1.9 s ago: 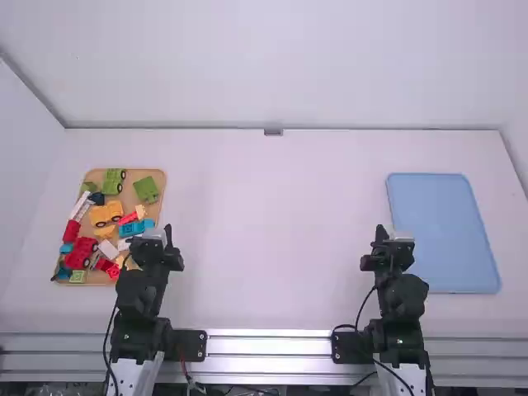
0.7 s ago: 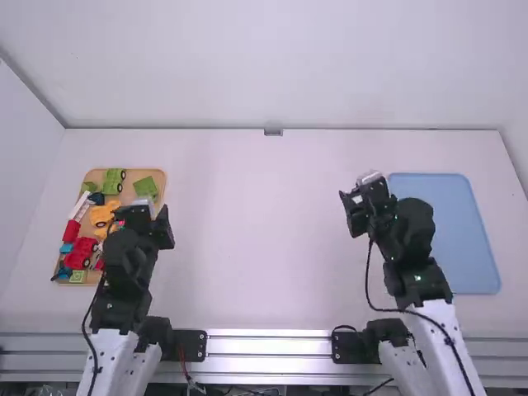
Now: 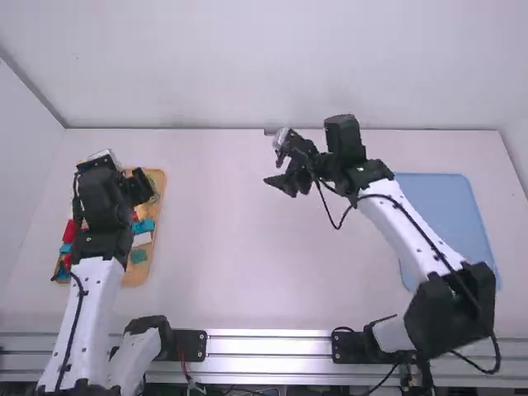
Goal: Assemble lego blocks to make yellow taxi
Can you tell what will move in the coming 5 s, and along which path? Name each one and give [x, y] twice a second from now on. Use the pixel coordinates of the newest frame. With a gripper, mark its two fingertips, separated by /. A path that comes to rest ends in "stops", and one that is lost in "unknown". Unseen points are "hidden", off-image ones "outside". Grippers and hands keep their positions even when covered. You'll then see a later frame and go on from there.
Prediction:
yellow wheeled car base: hidden [106, 214] [106, 214] [106, 214] [106, 214] [106, 214] [107, 214] [107, 213] [107, 213] [107, 206] [107, 195]
robot's left gripper: [110, 183]/[139, 170] [76, 189]/[110, 167] [31, 228]/[57, 193] [54, 195]/[85, 168] [89, 199]/[115, 177] [97, 210]/[107, 182] [108, 214]/[112, 188] [108, 222]/[108, 197] [112, 226]/[111, 201] [118, 224]/[115, 199] [112, 219]/[112, 206]
robot's right gripper: [265, 179]/[276, 152] [230, 188]/[230, 154] [225, 190]/[223, 155] [225, 190]/[224, 156] [225, 190]/[223, 155] [221, 180]/[225, 146] [215, 184]/[220, 150] [218, 184]/[223, 151] stops

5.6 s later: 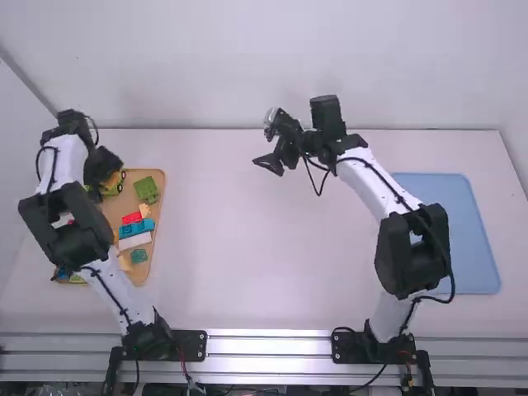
yellow wheeled car base: [106, 181] [217, 206] [263, 228] [266, 234] stops
robot's left gripper: [101, 188]/[113, 174] [217, 185]/[229, 196] [256, 224]/[253, 241] [259, 213]/[258, 244] [196, 163]/[220, 184] [92, 198]/[120, 173] [91, 232]/[114, 201] [106, 270]/[133, 243] [117, 266]/[131, 252] [115, 263]/[125, 252] [116, 262]/[127, 251]
robot's right gripper: [253, 161]/[264, 131] [290, 152]/[306, 124] [328, 156]/[348, 125] [313, 163]/[335, 133] [284, 163]/[298, 131] [240, 176]/[244, 141] [223, 183]/[227, 146] [229, 182]/[234, 146] stops

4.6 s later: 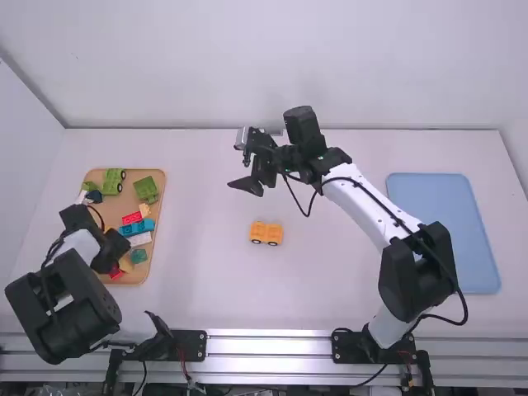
teal square brick: [139, 256] [139, 256] [140, 256] [141, 255] [142, 254] [143, 253] [143, 252] [143, 251] [146, 248] stops
robot's left gripper: [113, 260]/[123, 250] [115, 264]/[125, 253] [119, 268]/[131, 254] [121, 272]/[134, 258] [128, 262]/[135, 253] [126, 269]/[136, 253] [129, 266]/[137, 252] [130, 272]/[136, 256] [136, 274]/[141, 258] [134, 269]/[137, 262] [133, 261]/[136, 255]

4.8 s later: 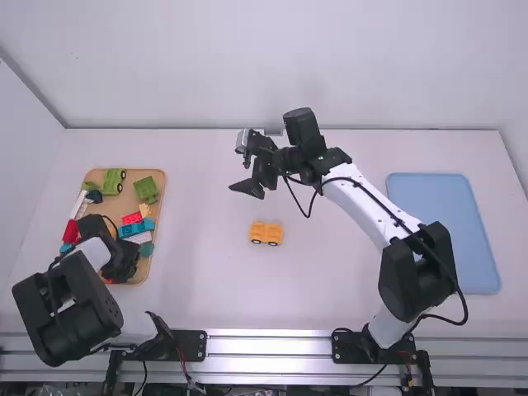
small yellow sloped brick: hidden hidden [134, 191] [178, 184] [221, 177] [250, 170] [253, 166] [252, 166] [255, 165] [268, 167] [265, 174]
robot's left gripper: [133, 267]/[136, 261] [134, 257]/[137, 251] [138, 196]/[144, 194] [209, 175]/[215, 178] [232, 168]/[238, 172] [249, 172]/[255, 175] [250, 169]/[255, 172] [248, 166]/[254, 169] [236, 158]/[264, 174] [236, 159]/[258, 179] [256, 171]/[260, 195]
robot's right gripper: [231, 187]/[236, 152] [238, 180]/[245, 147] [248, 167]/[260, 138] [245, 162]/[257, 139] [246, 170]/[260, 155] [246, 176]/[258, 162] [245, 170]/[253, 161] [246, 166]/[251, 160] [248, 165]/[252, 161] [274, 162]/[276, 156] [264, 175]/[264, 167]

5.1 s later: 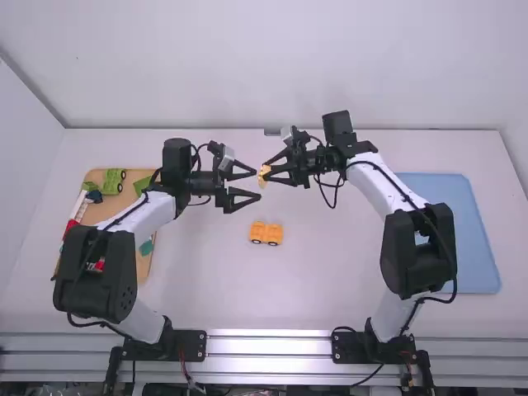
small yellow sloped brick: [264, 176] [261, 177] [260, 176] [258, 178] [236, 214] [231, 231] stops
robot's left gripper: [256, 172]/[259, 196] [261, 176]/[262, 194] [261, 177]/[262, 185] [258, 179]/[260, 185] [230, 213]/[234, 220] [226, 229]/[227, 236] [229, 226]/[229, 235] [231, 216]/[231, 245] [228, 200]/[234, 228] [227, 217]/[237, 242] [231, 217]/[237, 241]
robot's right gripper: [264, 175]/[264, 167] [261, 177]/[261, 168] [260, 178]/[259, 170] [261, 183]/[261, 154] [284, 160]/[299, 138] [281, 164]/[296, 143] [281, 164]/[296, 143] [281, 163]/[296, 142] [280, 168]/[293, 145] [279, 171]/[292, 147] [280, 173]/[292, 149]

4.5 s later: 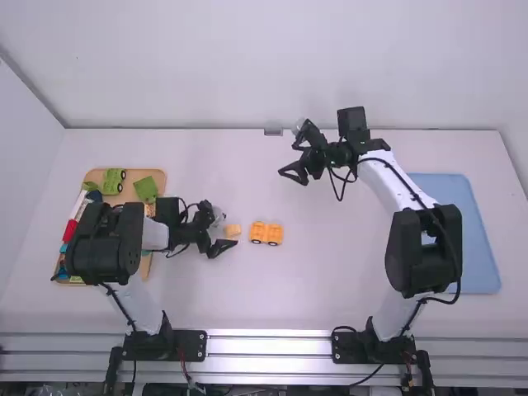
small yellow sloped brick: [232, 230] [232, 230] [233, 229] [233, 225] [233, 220] [234, 216] [242, 219] [249, 223] [252, 225] [254, 226] [255, 229]
robot's left gripper: [227, 217]/[237, 242] [231, 217]/[237, 241] [230, 221]/[235, 239] [237, 226]/[238, 235] [236, 222]/[238, 230] [236, 214]/[238, 223] [249, 217]/[248, 227] [251, 217]/[251, 227] [253, 218]/[253, 228] [258, 222]/[257, 232] [258, 225]/[258, 234]
robot's right gripper: [279, 171]/[292, 147] [280, 173]/[292, 149] [280, 173]/[292, 148] [277, 175]/[289, 150] [283, 179]/[294, 154] [285, 190]/[298, 165] [271, 232]/[277, 200] [266, 246]/[271, 216] [267, 246]/[271, 219] [267, 241]/[269, 224] [266, 242]/[268, 225]

